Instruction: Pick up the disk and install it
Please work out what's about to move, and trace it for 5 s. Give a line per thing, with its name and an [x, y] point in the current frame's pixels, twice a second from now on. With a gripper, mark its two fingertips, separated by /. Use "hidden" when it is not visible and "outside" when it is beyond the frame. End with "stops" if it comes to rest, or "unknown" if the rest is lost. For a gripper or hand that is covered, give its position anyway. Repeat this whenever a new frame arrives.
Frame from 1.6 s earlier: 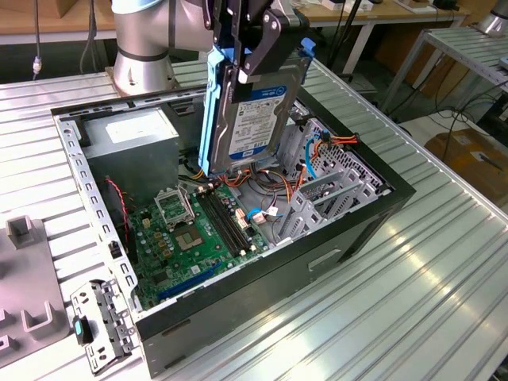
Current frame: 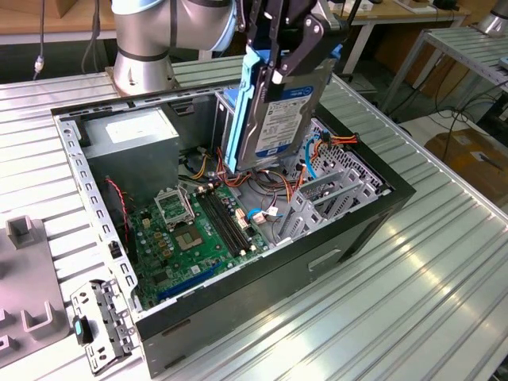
hard disk in blue caddy: [280, 110] [292, 111] [303, 113] [314, 114] [326, 117] [335, 120] [343, 121] [345, 121] [347, 123] [348, 125] [350, 128]
gripper: [255, 85]/[269, 100] [279, 80]/[293, 94] [291, 79]/[306, 92] [302, 89]/[317, 104] [313, 96]/[328, 111] [326, 97]/[341, 111] [331, 96]/[346, 111] [333, 97]/[348, 111] [333, 97]/[349, 111] [333, 97]/[349, 111] [337, 102]/[353, 117]

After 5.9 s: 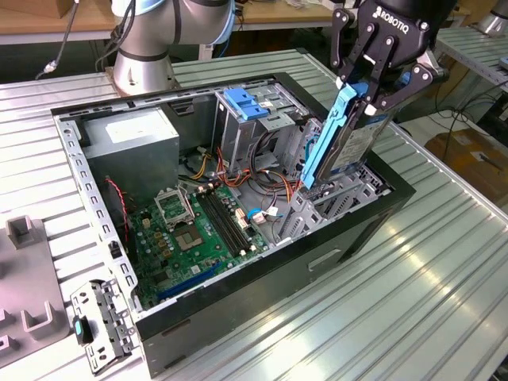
hard disk in blue caddy: [352, 133] [351, 138] [349, 141] [348, 144] [347, 146] [347, 147] [346, 148] [346, 148] [346, 148] [327, 184] [316, 205]
gripper: [341, 112]/[357, 126] [341, 116]/[356, 130] [340, 121]/[355, 135] [339, 124]/[354, 138] [338, 126]/[353, 140] [337, 128]/[352, 142] [337, 128]/[351, 142] [337, 128]/[351, 142] [337, 128]/[351, 142] [337, 128]/[351, 142] [333, 130]/[351, 148]

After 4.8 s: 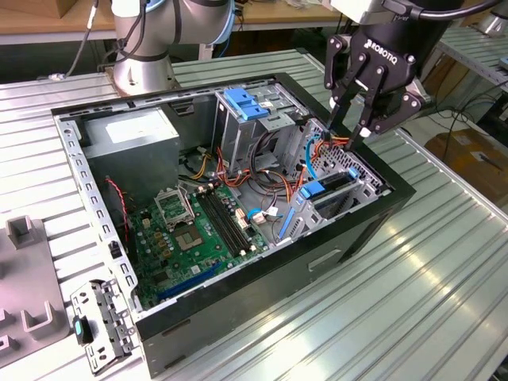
gripper: [335, 127]/[353, 144] [332, 134]/[349, 151] [334, 145]/[340, 152] [334, 154]/[334, 154] [331, 160]/[331, 161] [330, 161]/[331, 161] [330, 161]/[331, 161] [330, 161]/[331, 161] [330, 161]/[330, 161] [329, 165]/[329, 165] [328, 167]/[329, 167]

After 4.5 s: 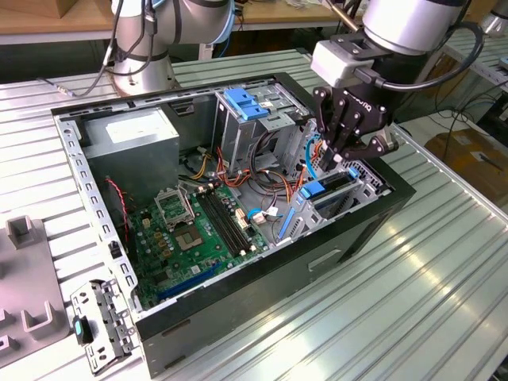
gripper: [329, 165]/[329, 165] [328, 167]/[329, 167] [328, 167]/[329, 168] [328, 167]/[329, 168] [330, 167]/[331, 167] [332, 165]/[332, 165] [334, 164]/[334, 164] [338, 162]/[339, 162] stops

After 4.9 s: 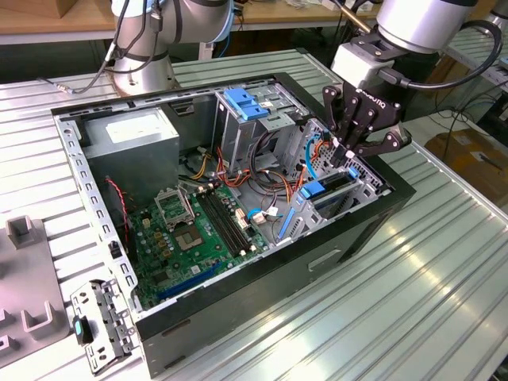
gripper: [340, 161]/[340, 162] [340, 161]/[340, 162] [340, 161]/[340, 161] [343, 158]/[344, 159] [347, 155]/[347, 156] [347, 155]/[347, 156] [348, 155]/[348, 155] [348, 152]/[348, 152] [349, 150]/[349, 150] [349, 146]/[349, 146] [349, 143]/[349, 143]

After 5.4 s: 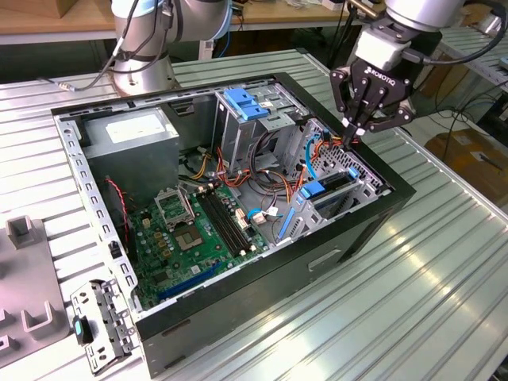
gripper: [348, 140]/[349, 140] [345, 133]/[345, 134] [344, 133]/[345, 133] [344, 133]/[345, 133] [344, 133]/[345, 133] [344, 133]/[345, 133] [345, 132]/[345, 132] [349, 130]/[349, 130] stops

